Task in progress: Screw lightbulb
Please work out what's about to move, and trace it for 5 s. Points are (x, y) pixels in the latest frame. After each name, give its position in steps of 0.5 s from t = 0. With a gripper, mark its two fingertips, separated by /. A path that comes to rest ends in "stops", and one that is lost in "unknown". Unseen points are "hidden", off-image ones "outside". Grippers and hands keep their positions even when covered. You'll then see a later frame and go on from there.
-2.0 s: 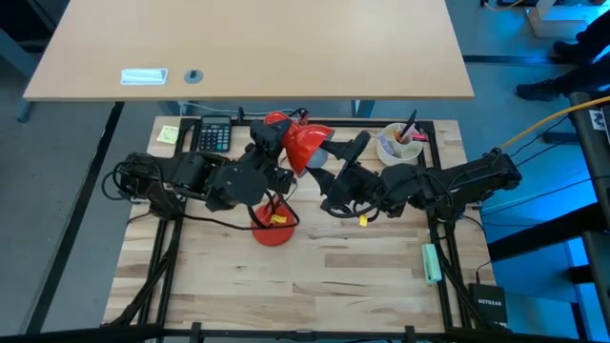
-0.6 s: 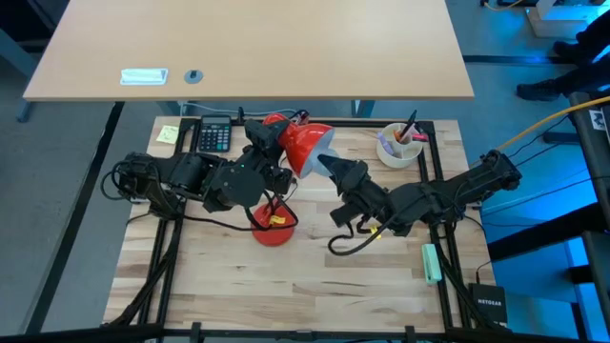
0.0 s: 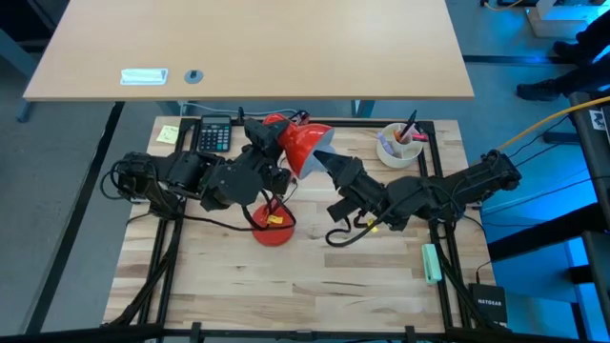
robot's left gripper: (293, 134)/(291, 149) (298, 136)/(296, 150) (300, 137)/(297, 150) (298, 143)/(295, 156) (298, 143)/(295, 156) (298, 146)/(295, 159) (294, 144)/(292, 156) (294, 144)/(292, 156) (294, 143)/(292, 156) (296, 146)/(294, 158) (281, 133)/(283, 150)
robot's right gripper: (318, 156)/(316, 149) (315, 155)/(313, 146) (308, 156)/(309, 145) (300, 165)/(309, 146) (297, 166)/(310, 144) (296, 165)/(311, 144) (292, 157)/(304, 142) (291, 155)/(300, 149) (291, 156)/(300, 148) (288, 158)/(303, 145) (287, 158)/(300, 141)

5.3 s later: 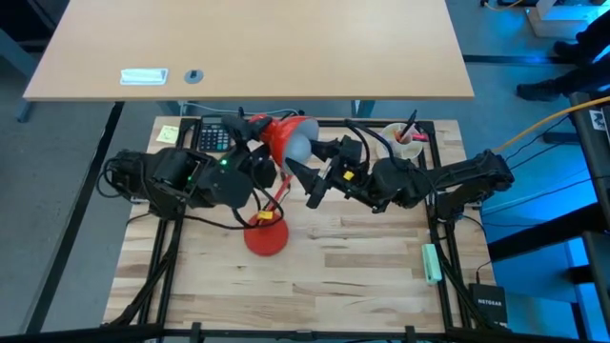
white lightbulb: (297, 147) (297, 148) (297, 150) (298, 156) (300, 159) (303, 153) stops
robot's right gripper: (287, 156)/(301, 138) (295, 163)/(308, 142) (312, 171)/(325, 145) (325, 179)/(339, 152) (326, 184)/(337, 157) (312, 179)/(321, 159) (308, 177)/(310, 155) (308, 174)/(306, 156) (306, 170)/(298, 160) (305, 161)/(295, 150) (302, 157)/(296, 147)

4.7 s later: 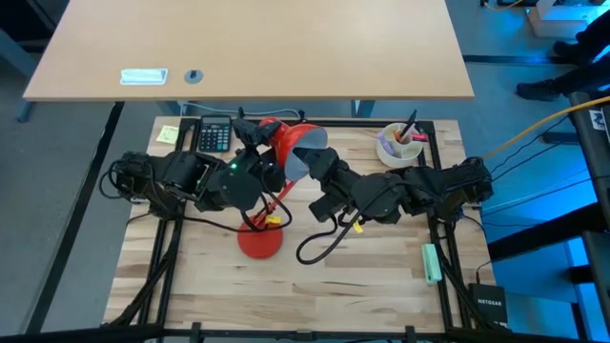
robot's right gripper: (304, 159)/(296, 149) (300, 159)/(298, 145) (295, 159)/(301, 139) (291, 160)/(304, 138) (288, 158)/(304, 139) (288, 156)/(305, 141) (286, 159)/(305, 140) (288, 164)/(309, 139) (308, 183)/(328, 153) (318, 180)/(321, 156) (311, 167)/(303, 154)

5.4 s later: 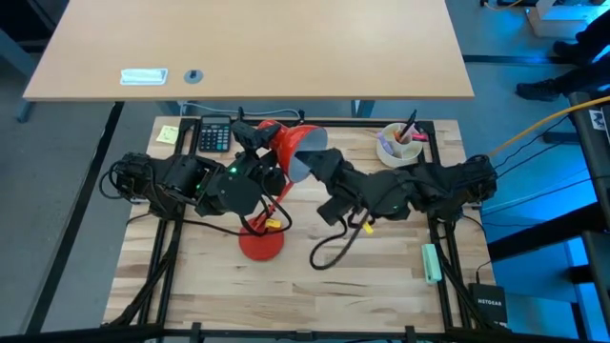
robot's right gripper: (307, 163)/(297, 151) (303, 158)/(296, 148) (296, 160)/(300, 140) (289, 156)/(301, 135) (286, 156)/(300, 142) (287, 152)/(303, 139) (293, 155)/(310, 133) (320, 170)/(334, 143) (322, 183)/(328, 153) (316, 163)/(308, 151) (309, 159)/(299, 149)

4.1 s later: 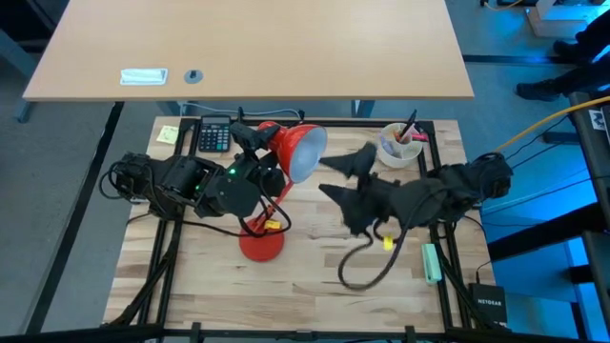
robot's right gripper: (320, 185)/(321, 159) (314, 160)/(306, 147) (308, 157)/(298, 146) (304, 160)/(294, 150) (301, 157)/(294, 148) (292, 158)/(298, 136) (286, 158)/(298, 136) (284, 156)/(299, 141) (284, 165)/(301, 140) (314, 187)/(326, 155) (351, 190)/(356, 160)

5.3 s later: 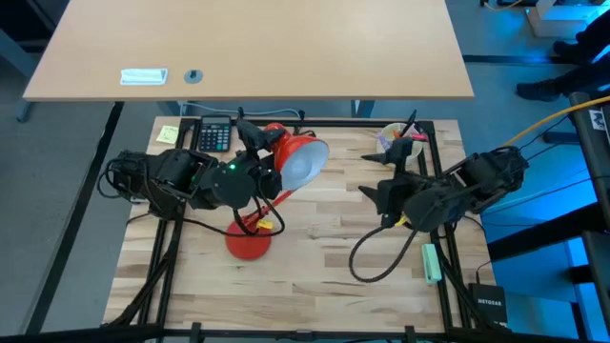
red desk lamp: (281, 188) (278, 187) (281, 179) (283, 174) stops
white lightbulb: (300, 163) (303, 157) (299, 150) (297, 145) (297, 145) (297, 145) (297, 144) (297, 144) (298, 142) (299, 139) (299, 137)
robot's left gripper: (284, 134)/(285, 152) (283, 130)/(283, 148) (274, 114)/(279, 132) stops
robot's right gripper: (359, 187)/(362, 157) (357, 181)/(364, 149) (357, 178)/(365, 147) (349, 168)/(359, 137) (313, 177)/(312, 152) (306, 157)/(298, 146) (300, 154)/(290, 145) (294, 148)/(287, 140) (291, 151)/(291, 134) (287, 153)/(296, 130) (286, 152)/(299, 130)

